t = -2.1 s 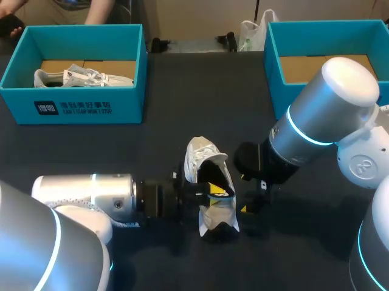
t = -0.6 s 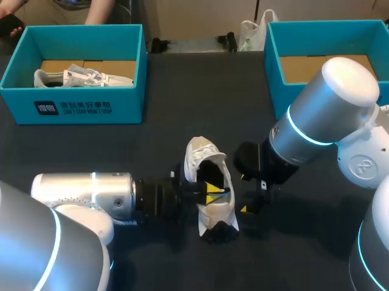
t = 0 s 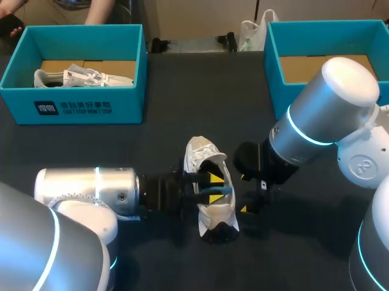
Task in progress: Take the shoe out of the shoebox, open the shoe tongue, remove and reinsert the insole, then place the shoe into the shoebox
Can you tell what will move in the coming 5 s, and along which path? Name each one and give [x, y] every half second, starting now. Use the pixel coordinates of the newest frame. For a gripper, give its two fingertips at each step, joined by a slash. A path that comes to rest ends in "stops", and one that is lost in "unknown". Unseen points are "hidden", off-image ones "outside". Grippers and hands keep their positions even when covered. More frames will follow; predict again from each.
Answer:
robot's left gripper: [223, 183]/[222, 194] [218, 195]/[218, 196] [220, 192]/[220, 194] [217, 184]/[214, 202] [209, 183]/[204, 203] [191, 179]/[183, 198] [175, 172]/[164, 185] [159, 170]/[155, 172] [155, 165]/[155, 165] [184, 170]/[184, 170] [204, 177]/[204, 177]
robot's right gripper: [245, 211]/[245, 182] [245, 211]/[245, 182] [245, 211]/[245, 182] [245, 211]/[245, 182] [267, 203]/[267, 174] [289, 196]/[288, 167] [301, 195]/[301, 165] [323, 186]/[323, 158] stops

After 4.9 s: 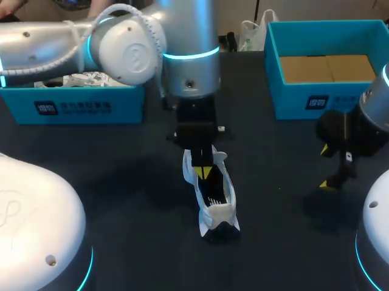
robot's left gripper: [204, 177]/[203, 177] [212, 188]/[211, 188] [204, 199]/[204, 199] [205, 208]/[204, 208] [216, 207]/[216, 207] [226, 213]/[226, 213] [222, 212]/[222, 212] [216, 199]/[216, 199] [219, 199]/[219, 199] [220, 197]/[208, 200] [230, 189]/[198, 200]

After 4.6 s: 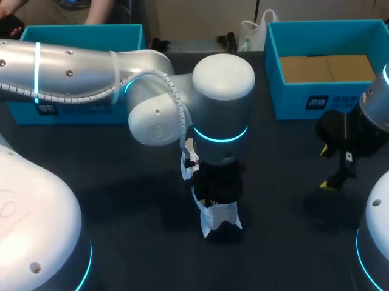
robot's left gripper: [221, 196]/[205, 201] [229, 188]/[198, 198] [228, 180]/[196, 191] [227, 170]/[195, 181] [223, 149]/[192, 160] [211, 140]/[198, 145] [207, 150]/[200, 153] [212, 173]/[202, 176] [214, 177]/[204, 180] [216, 163]/[195, 173] [216, 161]/[184, 177]

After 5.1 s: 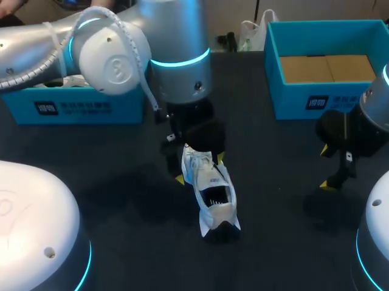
white sneaker: [210, 187] [210, 187] [210, 187] [210, 187] [210, 187] [210, 187] [210, 187] [211, 186] [211, 182] [203, 155] [195, 128]
robot's left gripper: [214, 165]/[183, 182] [208, 164]/[189, 188] [213, 188]/[206, 217] [216, 196]/[214, 229] [219, 200]/[224, 232] [221, 207]/[228, 239] [217, 209]/[225, 239] [220, 213]/[227, 240] [224, 224]/[225, 230] [222, 214]/[223, 219] [200, 173]/[200, 178]

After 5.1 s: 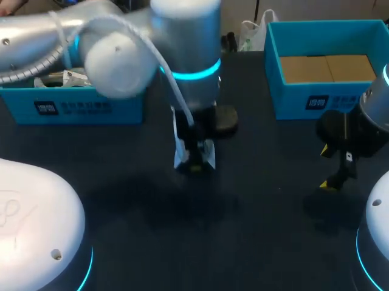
white sneaker: [194, 123] [175, 76] [150, 40] [126, 19] [92, 5] [64, 0] [57, 0] [53, 2] [52, 5] [59, 8] [64, 15]
robot's left gripper: [196, 165]/[196, 170] [171, 118]/[170, 122] [128, 63]/[126, 67] [125, 58]/[123, 61] [70, 18]/[68, 21] [46, 7]/[44, 9] [39, 9]/[37, 11] [30, 13]/[28, 15] [14, 17]/[9, 18] [10, 12]/[4, 13] [9, 12]/[3, 11]

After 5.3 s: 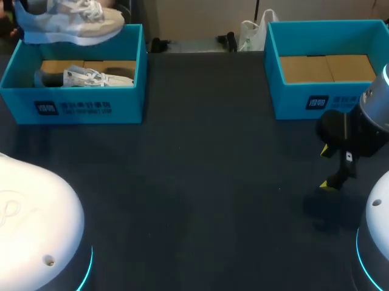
white sneaker: [69, 21] [72, 25] [75, 29] [78, 35] [80, 41] [83, 44] [85, 48] [88, 54] [91, 59] stops
robot's left gripper: [19, 21]/[13, 20] [22, 24]/[16, 23] [28, 30]/[23, 29] [32, 31]/[27, 30] [35, 39]/[30, 38] [38, 38]/[33, 37] [44, 44]/[39, 43] [46, 51]/[41, 50] [49, 56]/[45, 55] [52, 60]/[47, 59] [62, 58]/[39, 54]

